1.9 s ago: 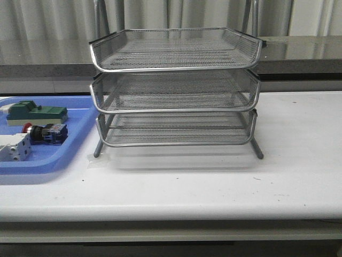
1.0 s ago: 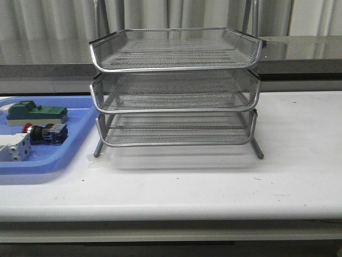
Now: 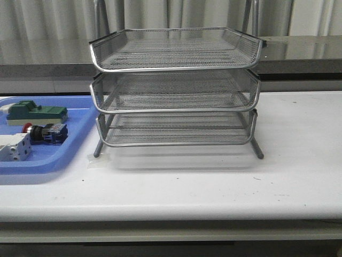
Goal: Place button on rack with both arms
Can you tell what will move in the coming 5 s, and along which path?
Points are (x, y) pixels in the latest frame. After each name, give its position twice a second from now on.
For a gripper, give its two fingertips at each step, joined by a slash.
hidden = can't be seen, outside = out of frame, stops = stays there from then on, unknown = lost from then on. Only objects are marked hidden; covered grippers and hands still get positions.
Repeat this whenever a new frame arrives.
silver mesh tray: (176, 91) (176, 91) (176, 91) (176, 91) (176, 91) (176, 91) (175, 91) (174, 97) (176, 110) (176, 115) (176, 115)
robot's right gripper: outside outside (339, 57)/outside (277, 100)/(297, 114) (249, 93)/(266, 107) (236, 101)/(252, 114) (239, 105)/(244, 109) (245, 119)/(251, 124) (270, 143)/(277, 148) (257, 150)/(285, 172) (329, 175)/outside

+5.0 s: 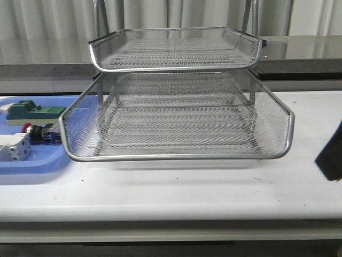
robot's right gripper: (329, 175)/outside outside outside outside stops

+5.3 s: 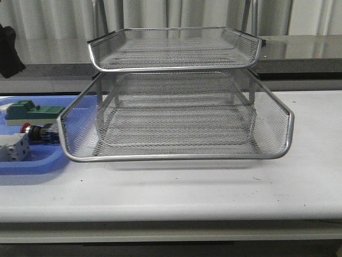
red push button switch: (45, 134) (45, 134) (45, 134) (45, 134) (45, 134) (44, 132) (39, 96) (32, 57) (24, 19) (65, 24) (131, 62)
robot's left gripper: outside/(10, 75) (25, 93)/(34, 108) (38, 118)/(42, 134) (45, 130)/(48, 147) (47, 130)/(49, 143) (48, 132)/(49, 139) (47, 97)/(49, 103) (35, 54)/(39, 60) (5, 5)/(9, 11) (73, 13)/(73, 19) (150, 82)/(151, 92)

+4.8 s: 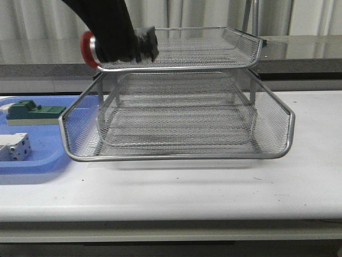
red push button switch: (120, 47) (148, 85) (158, 105) (159, 109) stops
robot's left gripper: (126, 45)/(126, 53) (166, 99)/(168, 108) (166, 96)/(170, 110) (164, 94)/(167, 110) outside outside outside outside outside outside outside

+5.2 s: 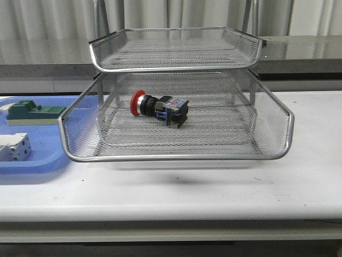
red push button switch: (159, 108) (159, 108) (159, 108) (159, 109) (160, 109) (163, 105) (163, 97) (163, 89) (163, 82) stops
silver mesh tray: (176, 115) (176, 115) (176, 115) (176, 116) (176, 116) (178, 112) (177, 104) (176, 96) (175, 89) stops
robot's right gripper: outside outside (328, 145)/(328, 145) (229, 194)/(229, 194) (198, 201)/(198, 201) (190, 184)/(190, 184) (172, 131)/(172, 131) (181, 120)/(181, 120) (200, 87)/(200, 87) (332, 47)/(332, 47) outside

